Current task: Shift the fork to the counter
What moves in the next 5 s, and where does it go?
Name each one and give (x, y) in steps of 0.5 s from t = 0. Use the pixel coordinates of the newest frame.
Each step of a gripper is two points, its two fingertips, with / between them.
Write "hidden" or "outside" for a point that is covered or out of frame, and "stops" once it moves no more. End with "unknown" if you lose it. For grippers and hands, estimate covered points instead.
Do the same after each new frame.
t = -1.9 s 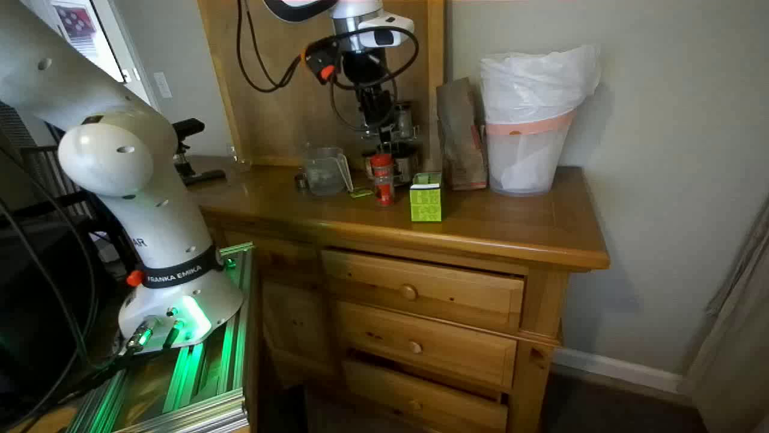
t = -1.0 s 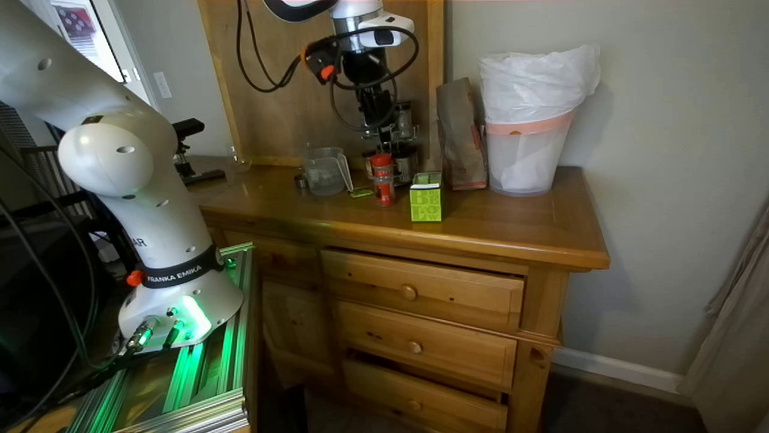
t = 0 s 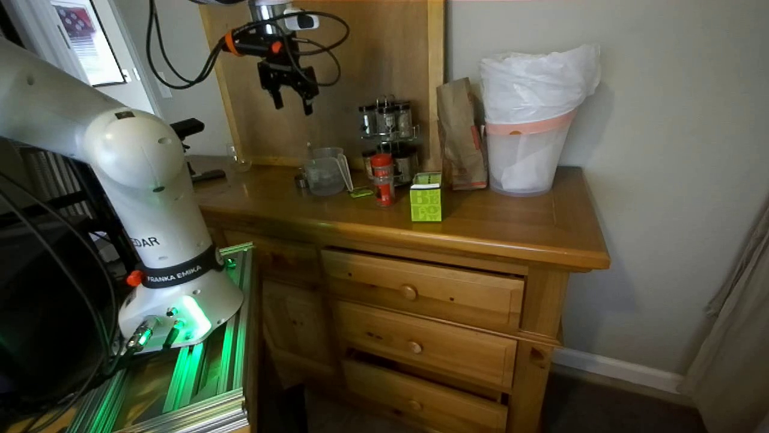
gripper: (310, 114)/(282, 109) (304, 111)/(275, 109) (284, 100)/(256, 108) (293, 94)/(268, 105) (289, 107)/(273, 120) (288, 123)/(282, 136) (286, 125)/(282, 137) (291, 129)/(289, 139) (307, 140)/(306, 146) (314, 145)/(314, 149) (316, 145)/(316, 149)

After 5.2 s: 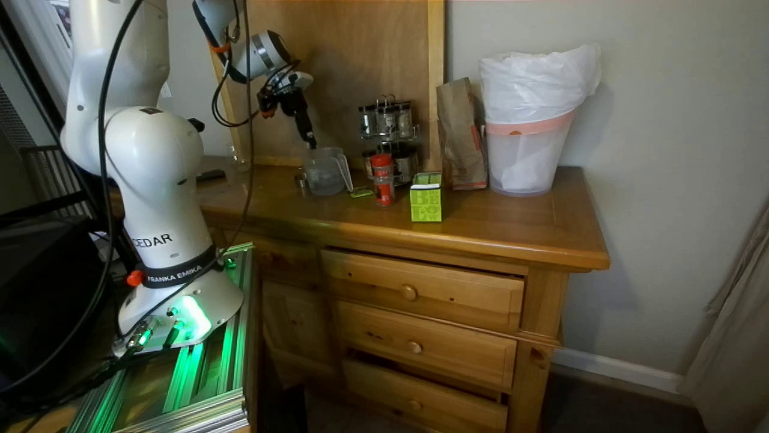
clear plastic fork: (317, 166) (317, 166) (318, 166) (314, 162) (309, 143) (301, 118) (287, 118) (290, 148) (286, 163) (283, 174) (282, 178)
gripper: (315, 145)/(314, 149) (314, 141)/(314, 145) (314, 143)/(314, 146) (309, 145)/(309, 146) (306, 122)/(305, 122) (294, 95)/(294, 95) (271, 95)/(271, 96) (284, 132)/(284, 133) (283, 148)/(283, 149) (280, 158)/(280, 159) (281, 159)/(281, 160)

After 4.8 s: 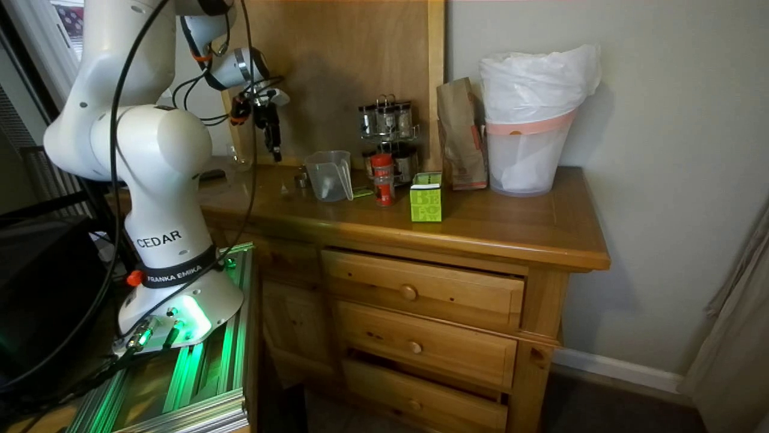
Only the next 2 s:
gripper: (280, 160)/(279, 161) (284, 159)/(283, 160) (281, 161)/(280, 164) (282, 144)/(280, 154) (275, 109)/(274, 119)

